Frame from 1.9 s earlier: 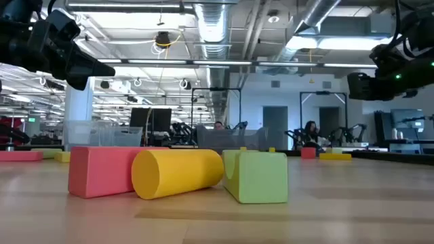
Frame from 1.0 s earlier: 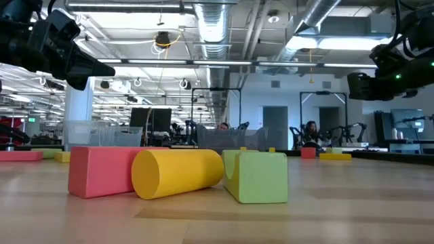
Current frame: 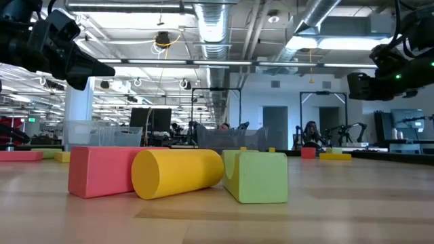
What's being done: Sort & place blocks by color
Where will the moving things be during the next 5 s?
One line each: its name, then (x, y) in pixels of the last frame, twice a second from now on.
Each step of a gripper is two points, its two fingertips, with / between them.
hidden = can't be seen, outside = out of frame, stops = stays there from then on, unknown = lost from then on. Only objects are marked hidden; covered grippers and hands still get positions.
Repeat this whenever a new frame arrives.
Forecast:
robot's left gripper: (114, 75)/(114, 75) (114, 75)/(114, 75) (116, 73)/(116, 73) (120, 53)/(120, 53) (118, 26)/(117, 23) (121, 11)/outside (155, 36)/(153, 25) (170, 71)/(168, 63) (165, 81)/(162, 74) (146, 100)/(147, 94) (164, 75)/(164, 65)
robot's right gripper: (349, 96)/(353, 96) (349, 96)/(353, 96) (341, 95)/(345, 95) (323, 61)/(323, 64) (317, 24)/(316, 30) (286, 1)/(284, 13) (264, 19)/(262, 32) (264, 41)/(260, 53) (255, 48)/(253, 59) (267, 59)/(264, 69) (304, 82)/(299, 83)

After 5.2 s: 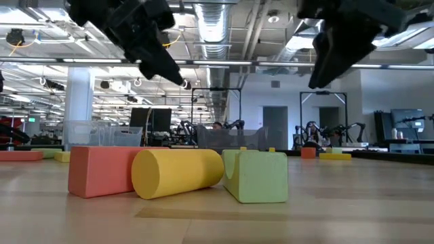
flat red block: hidden hidden hidden hidden (162, 88) (125, 97) hidden hidden hidden hidden hidden
robot's left gripper: (183, 85)/(179, 75) (223, 122)/(208, 124) (220, 161)/(203, 165) (208, 162)/(202, 162) (179, 103)/(176, 101) (121, 99)/(126, 99) (104, 120)/(110, 120) (105, 122)/(117, 120) (125, 102)/(132, 95) (172, 86)/(165, 74) (188, 88)/(180, 78)
robot's right gripper: (318, 89)/(311, 90) (339, 90)/(327, 94) (349, 66)/(334, 74) (339, 70)/(327, 76) (317, 64)/(307, 70) (285, 54)/(279, 59) (283, 55)/(278, 60) (283, 55)/(278, 60) (285, 70)/(284, 75) (277, 76)/(279, 82) (272, 134)/(273, 132)

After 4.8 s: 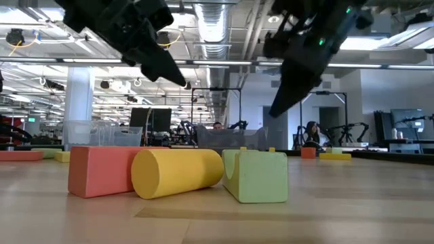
yellow arch block: (258, 155) (258, 155) (258, 155) (259, 154) (261, 154) (252, 119) (231, 101) (226, 124) (232, 150) stops
robot's left gripper: (186, 85)/(178, 74) (204, 85)/(198, 77) (265, 130)/(265, 128) (277, 164)/(280, 168) (270, 160)/(271, 161) (271, 121)/(272, 121) (232, 99)/(235, 98) (230, 113)/(233, 111) (222, 90)/(227, 80) (184, 36)/(175, 7) (153, 2)/outside
robot's right gripper: (270, 118)/(272, 119) (279, 136)/(278, 134) (316, 96)/(308, 100) (332, 81)/(324, 89) (331, 82)/(323, 89) (329, 81)/(321, 89) (315, 64)/(308, 73) (311, 64)/(305, 73) (311, 64)/(305, 73) (309, 61)/(304, 71) (301, 39)/(292, 60)

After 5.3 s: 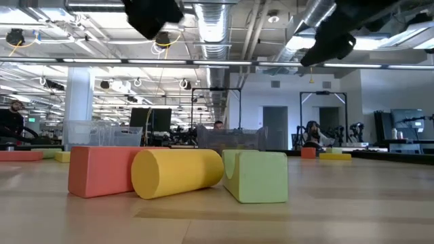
robot's left gripper: (182, 21)/outside (266, 60)/(208, 51) (293, 160)/(229, 178) (285, 181)/(229, 197) (285, 179)/(258, 188) (379, 73)/(378, 73) outside outside (415, 19)/outside (251, 123)/(284, 121) (227, 155)/(257, 159)
robot's right gripper: (314, 40)/(301, 65) (345, 32)/(323, 64) (349, 40)/(326, 69) (351, 46)/(328, 72) (372, 58)/(350, 80) (399, 19)/(373, 46) outside/(404, 33) outside outside outside outside

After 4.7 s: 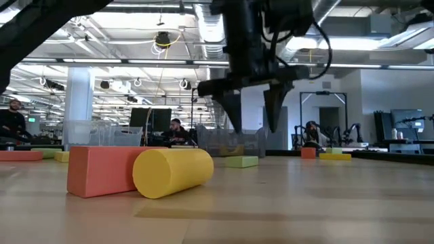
flat green block: (241, 161) (241, 161) (241, 161) (277, 126) hidden hidden hidden hidden hidden hidden hidden
robot's left gripper: (239, 132)/(270, 132) (229, 155)/(259, 160) (237, 168)/(251, 170) (280, 128)/(290, 126) outside outside outside outside (409, 60)/outside (275, 60)/(295, 59) (206, 36)/(211, 42)
robot's right gripper: outside outside outside outside/(430, 2) outside outside outside outside outside outside outside/(348, 12)

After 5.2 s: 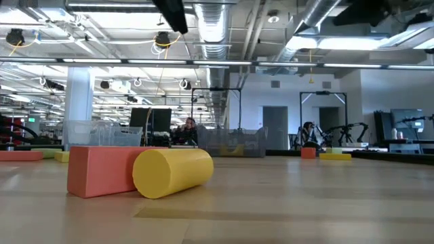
flat yellow block: (335, 157) (335, 157) (335, 157) (335, 157) (335, 157) (335, 157) (335, 157) (335, 157) (333, 157) (330, 151) (326, 144)
robot's left gripper: (177, 30)/(184, 34) (165, 55)/(170, 50) (160, 63)/(162, 57) (158, 55)/(160, 52) (149, 53)/(151, 47) (140, 51)/(141, 43) stops
robot's right gripper: (341, 0)/(330, 24) (290, 58)/(294, 72) (295, 111)/(310, 114) (317, 136)/(334, 134) (323, 144)/(340, 141) (325, 145)/(343, 143) (327, 150)/(343, 148) (331, 153)/(347, 152) (330, 162)/(343, 160) (338, 157)/(342, 156) (318, 127)/(321, 127)

